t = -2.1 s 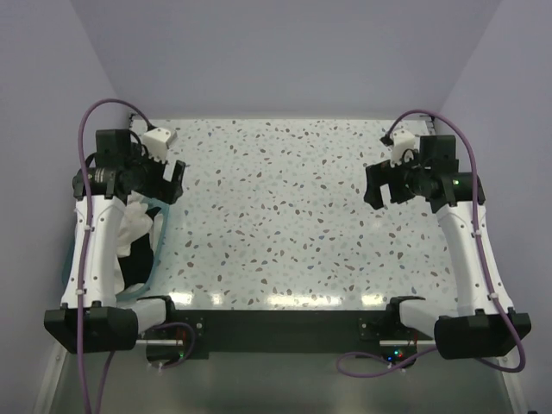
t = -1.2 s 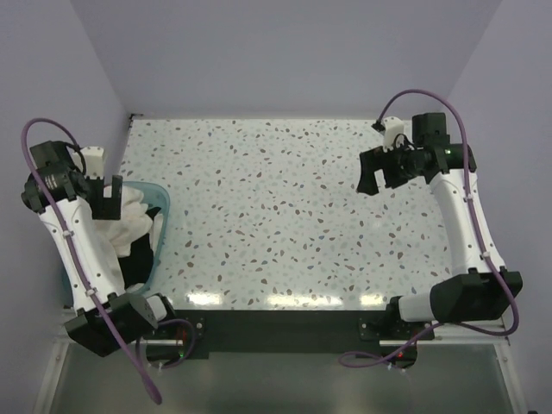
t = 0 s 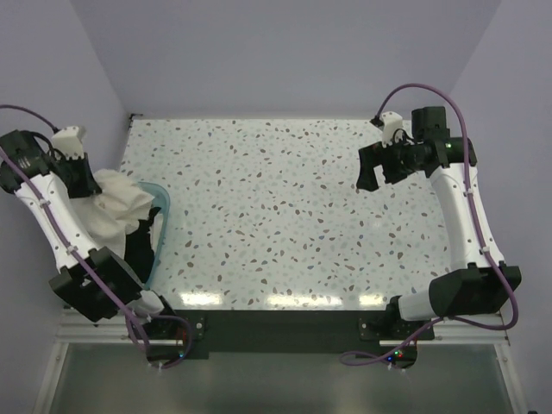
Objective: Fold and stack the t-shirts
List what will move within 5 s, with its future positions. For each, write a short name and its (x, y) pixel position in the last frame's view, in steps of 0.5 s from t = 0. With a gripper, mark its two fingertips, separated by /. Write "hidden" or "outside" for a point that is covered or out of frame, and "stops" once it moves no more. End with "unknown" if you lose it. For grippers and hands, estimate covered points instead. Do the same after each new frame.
white t-shirt with red print: (108, 212) (203, 123) (307, 207) (308, 208) (307, 209) (296, 206) (304, 205) (308, 203) (310, 190) (310, 154) (312, 192)
robot's left gripper: (100, 190)/(100, 190) (190, 97)/(191, 97) (196, 155)/(212, 161) (228, 214)/(241, 225) (236, 225)/(239, 227) (204, 190)/(204, 190) (195, 151)/(195, 151) (196, 136)/(196, 136) (174, 132)/(174, 132) (164, 93)/(164, 93) (187, 188)/(187, 188)
robot's right gripper: (358, 185)/(383, 173) (358, 184)/(383, 173) (363, 199)/(387, 186) (358, 243)/(374, 229) (357, 234)/(372, 224) (379, 228)/(380, 227) (401, 214)/(402, 213) (401, 217)/(401, 217) (433, 195)/(433, 195) (449, 143)/(450, 143) (408, 284)/(420, 256)

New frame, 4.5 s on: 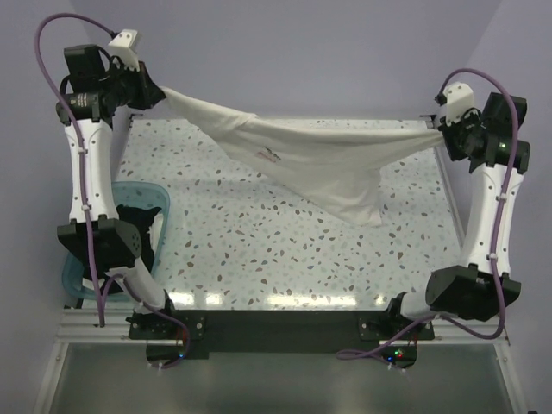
white t-shirt with red print: (310, 154) (312, 193) (312, 219) (312, 219) (313, 219) (317, 220) (326, 220) (324, 220) stops
robot's left gripper: (164, 93)/(164, 93) (187, 188)/(187, 188) (195, 192)/(195, 192) (203, 196)/(203, 196) (201, 197)/(204, 197) (206, 190)/(206, 190) (211, 198)/(211, 198) (225, 209)/(225, 209) (194, 186)/(201, 187) (209, 226)/(205, 243) (218, 229)/(209, 245)
robot's right gripper: (449, 143)/(450, 143) (408, 284)/(420, 256) (376, 198)/(388, 188) (335, 170)/(349, 161) (329, 171)/(336, 165) (366, 160)/(366, 160) (388, 212)/(388, 212) (410, 190)/(410, 189) (398, 198)/(398, 197) (399, 209)/(399, 209) (399, 212)/(399, 212)

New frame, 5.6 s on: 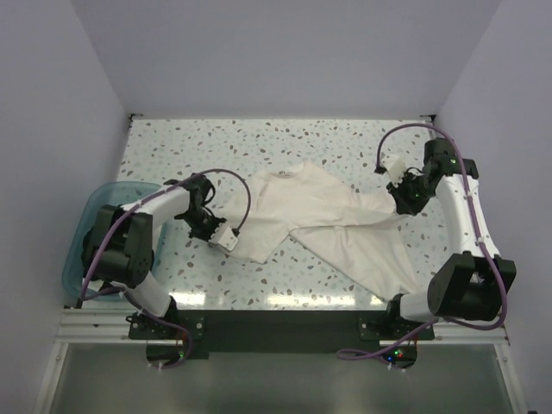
white t-shirt with red print: (321, 222) (325, 207) (332, 145) (263, 125) (272, 187) (289, 238) (289, 234) (286, 225) (287, 228) (289, 235) (289, 241)
robot's left gripper: (215, 241)/(215, 242) (213, 175)/(213, 175) (168, 69)/(169, 69) (67, 34)/(68, 35) outside (147, 96)/(148, 96) (204, 128)/(204, 129) (211, 125)/(212, 125) (211, 128)/(211, 128) (208, 191)/(208, 191) (216, 216)/(216, 216)
robot's right gripper: (399, 211)/(399, 211) (402, 172)/(403, 171) (430, 77)/(431, 77) (489, 70)/(490, 70) (540, 107)/(542, 107) (428, 108)/(428, 108) (375, 159)/(375, 159) (375, 137)/(375, 136) (375, 140)/(375, 139) (383, 156)/(384, 155) (381, 171)/(381, 170)

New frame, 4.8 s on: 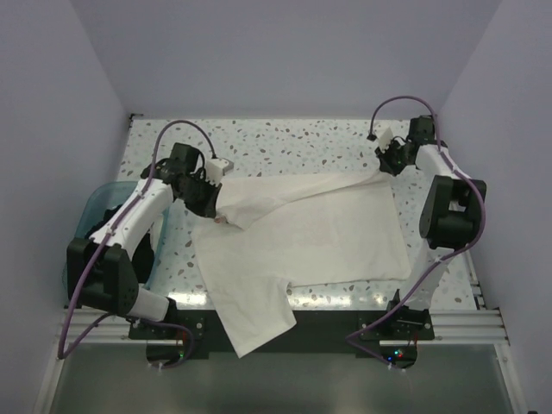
robot's left gripper: (214, 215)/(215, 216) (217, 200)/(218, 200) (218, 227)/(218, 227) (215, 214)/(227, 225) (255, 227)/(258, 233) (251, 231)/(254, 235) (254, 229)/(254, 229) (257, 227)/(257, 227) (267, 235)/(267, 235) (220, 207)/(229, 219) (210, 229)/(220, 251)
robot's right gripper: (381, 169)/(381, 168) (383, 170)/(383, 170) (385, 182)/(386, 182) (387, 193)/(394, 176) (383, 186)/(388, 178) (382, 194)/(387, 187) (383, 194)/(387, 187) (383, 194)/(386, 189) (383, 194)/(386, 189) (331, 194)/(339, 183) (273, 222)/(285, 218)

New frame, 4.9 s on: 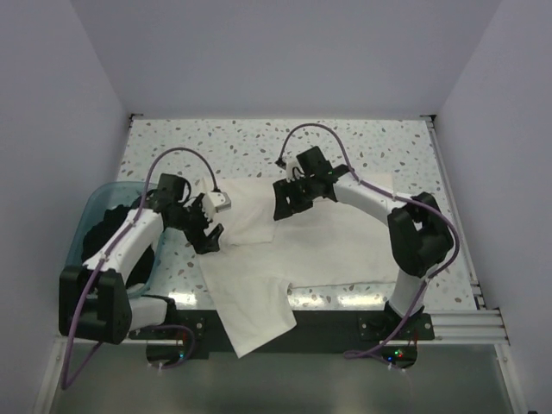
white t-shirt with red print: (289, 242) (289, 242) (289, 242) (289, 242) (289, 242) (289, 242) (289, 242) (289, 242) (289, 242) (287, 235) (285, 231)
robot's left gripper: (209, 228)/(219, 249) (218, 229)/(225, 249) (222, 232)/(229, 253) (224, 237)/(228, 248) (225, 239)/(225, 239) (233, 237)/(233, 237) (235, 246)/(235, 246) (223, 230)/(229, 239) (214, 199)/(221, 202) (208, 180)/(213, 182) (252, 167)/(259, 175)
robot's right gripper: (275, 218)/(287, 213) (266, 233)/(273, 232) (268, 239)/(274, 238) (271, 238)/(271, 238) (269, 234)/(269, 234) (278, 229)/(278, 229) (280, 232)/(280, 232) (280, 236)/(289, 233) (337, 184)/(347, 180) (363, 189)/(372, 185) (369, 180)/(377, 173)

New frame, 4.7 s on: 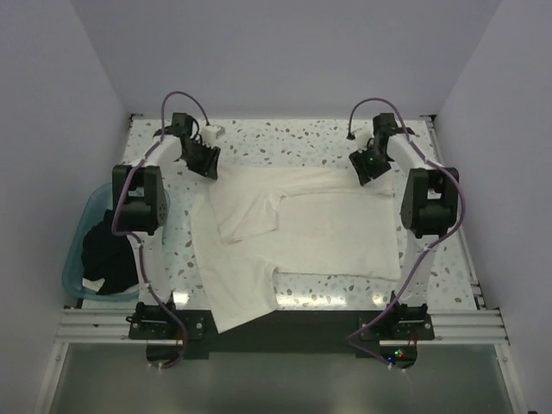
white t-shirt with red print: (285, 231) (285, 231) (285, 231) (285, 231) (285, 231) (285, 231) (285, 231) (287, 224) (292, 209) (293, 203) (293, 203)
robot's left gripper: (210, 174)/(218, 177) (273, 186)/(279, 195) (272, 192)/(279, 201) (280, 191)/(285, 199) (282, 193)/(283, 193) (282, 191)/(282, 192) (250, 175)/(257, 182) (212, 183)/(219, 186) (216, 157)/(222, 159) (205, 122)/(226, 139) (213, 189)/(224, 213)
robot's right gripper: (362, 184)/(373, 178) (373, 187)/(380, 180) (378, 194)/(384, 186) (384, 197)/(391, 188) (387, 194)/(388, 192) (392, 193)/(393, 192) (385, 180)/(391, 174) (372, 190)/(375, 188) (375, 163)/(377, 160) (365, 140)/(389, 121) (382, 231)/(393, 208)

